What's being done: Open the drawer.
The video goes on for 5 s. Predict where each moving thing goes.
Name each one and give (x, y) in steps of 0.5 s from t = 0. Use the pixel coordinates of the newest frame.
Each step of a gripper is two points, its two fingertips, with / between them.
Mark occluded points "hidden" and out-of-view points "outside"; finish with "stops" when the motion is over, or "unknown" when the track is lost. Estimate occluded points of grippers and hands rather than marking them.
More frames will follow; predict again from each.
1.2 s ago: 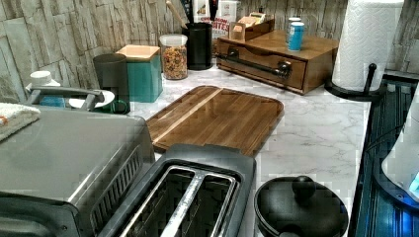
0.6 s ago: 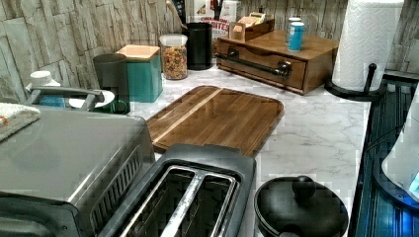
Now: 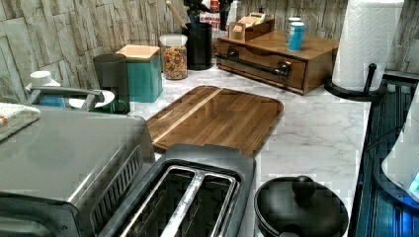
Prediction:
black robot gripper: (195, 29)/(223, 29) (220, 35)/(241, 30) (236, 41)/(256, 35) (233, 48)/(252, 39) (223, 51)/(242, 39) (223, 51)/(243, 41) (230, 59)/(250, 49) (237, 67)/(258, 57) (239, 78)/(259, 67) (239, 85)/(258, 74) (230, 85)/(250, 75)

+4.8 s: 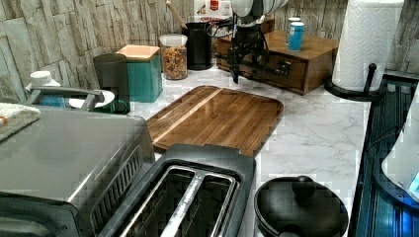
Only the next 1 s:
wooden drawer with black handle: (272, 58) (263, 63) (253, 69)
black robot gripper: (236, 83)/(255, 73) (223, 87)/(244, 77) (209, 91)/(233, 80)

